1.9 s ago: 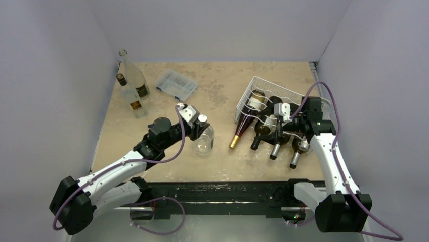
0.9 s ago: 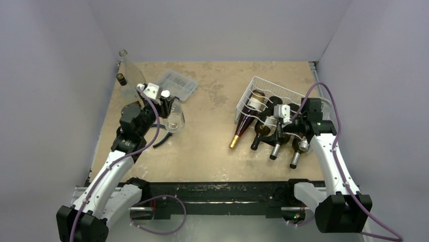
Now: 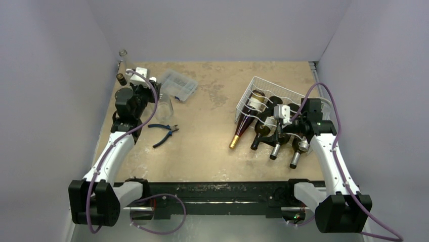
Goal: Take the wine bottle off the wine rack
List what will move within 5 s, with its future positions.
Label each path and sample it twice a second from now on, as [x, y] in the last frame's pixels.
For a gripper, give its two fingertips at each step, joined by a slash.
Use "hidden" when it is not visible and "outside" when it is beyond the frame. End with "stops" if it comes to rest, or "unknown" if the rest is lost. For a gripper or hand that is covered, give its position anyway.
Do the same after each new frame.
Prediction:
clear glass bottle with white cap: [162, 104] [160, 100] [158, 97] [155, 94] stops
robot's left gripper: [154, 82]/[159, 83] [152, 74]/[158, 75] [152, 72]/[158, 73] [150, 72]/[155, 73] [150, 72]/[156, 73] [149, 72]/[155, 73] [144, 65]/[151, 66] [131, 55]/[152, 58] [133, 71]/[155, 74] [160, 107]/[175, 112] [168, 117]/[181, 123]
robot's right gripper: [255, 138]/[256, 117] [255, 138]/[256, 117] [255, 138]/[256, 117] [255, 138]/[256, 117] [255, 139]/[256, 117] [255, 139]/[256, 117] [255, 139]/[256, 117] [255, 139]/[256, 117] [256, 138]/[258, 115] [260, 141]/[264, 118] [268, 134]/[276, 112]

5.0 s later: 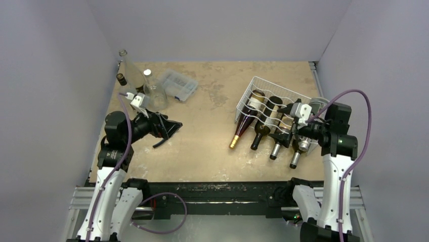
robot's right gripper: [269, 133]/[277, 111] [278, 121]/[293, 105] [292, 112]/[312, 106] [300, 119]/[322, 118] [301, 130]/[321, 129] [301, 136]/[317, 136] [301, 137]/[315, 138] [299, 140]/[312, 141] stops

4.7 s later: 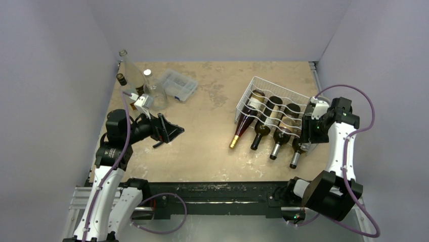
clear glass bottle with white cap: [312, 118] [311, 117] [305, 114] [296, 110] [290, 107] [289, 104] [288, 102] stops
robot's right gripper: [299, 141]/[309, 141] [299, 141]/[309, 140] [295, 138]/[304, 137] [294, 136]/[301, 135] [295, 132]/[302, 130] [295, 128]/[304, 126] [294, 127]/[303, 126] [296, 128]/[303, 126] [298, 122]/[304, 120] [297, 115]/[304, 113] [299, 112]/[305, 110]

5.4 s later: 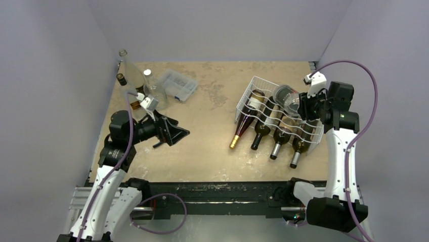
clear glass bottle with white cap: [289, 100] [289, 99] [287, 98] [285, 97] [284, 97] [283, 99] [283, 99] [284, 98] [283, 97] [280, 94] [281, 94]
robot's left gripper: [179, 123]/[189, 131] [200, 126]/[209, 141] [215, 119]/[225, 134] [237, 105]/[244, 126] [266, 94]/[270, 116] [279, 88]/[283, 110] [284, 92]/[286, 109] [285, 90]/[287, 108] [284, 90]/[288, 108] [281, 86]/[287, 105] [283, 85]/[289, 103]
robot's right gripper: [300, 110]/[307, 108] [299, 107]/[306, 105] [299, 99]/[306, 98] [297, 94]/[304, 92] [295, 94]/[301, 92] [293, 95]/[299, 92] [292, 95]/[298, 92] [293, 93]/[299, 90] [293, 91]/[299, 89] [288, 88]/[294, 85] [289, 87]/[295, 84]

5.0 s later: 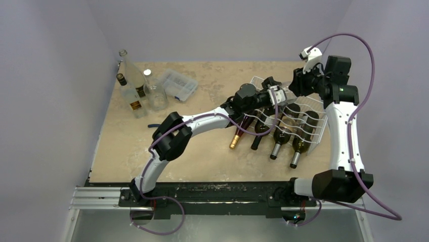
clear glass bottle with white cap: [282, 94] [282, 94] [283, 94] [284, 93] [281, 93] [276, 92] [268, 91] [256, 91] [241, 91] [228, 95] [222, 100]
robot's left gripper: [283, 85]/[289, 103] [282, 84]/[289, 102] [283, 84]/[290, 102] [283, 84]/[291, 102] [282, 83]/[291, 101] [277, 81]/[287, 99] [267, 77]/[280, 96] [253, 76]/[268, 93] [234, 78]/[251, 93] [220, 84]/[237, 97] [210, 99]/[227, 110]
robot's right gripper: [289, 87]/[296, 84] [289, 86]/[297, 83] [291, 87]/[299, 84] [292, 87]/[299, 84] [289, 85]/[295, 81] [283, 83]/[289, 78] [274, 79]/[280, 75] [259, 78]/[265, 73] [240, 79]/[244, 73] [226, 85]/[230, 79] [214, 98]/[217, 93]

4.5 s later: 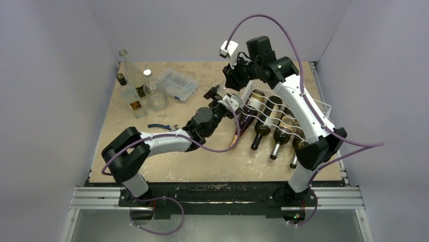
clear glass bottle with white cap: [227, 96] [221, 101] [216, 106] [213, 110] [215, 114] [217, 116] [218, 118] [218, 120] stops
robot's left gripper: [219, 85]/[236, 98] [210, 100]/[226, 111] [208, 104]/[225, 114] [206, 107]/[223, 117] [209, 111]/[225, 122] [209, 113]/[225, 124] [210, 115]/[225, 128] [213, 112]/[227, 127] [207, 109]/[222, 122] [207, 112]/[222, 125] [211, 108]/[224, 123]
robot's right gripper: [226, 85]/[229, 80] [214, 98]/[217, 93] [210, 102]/[213, 97] [205, 109]/[212, 98] [207, 108]/[215, 94] [208, 104]/[217, 88] [230, 105]/[239, 89] [248, 122]/[254, 102] [251, 130]/[257, 109] stops

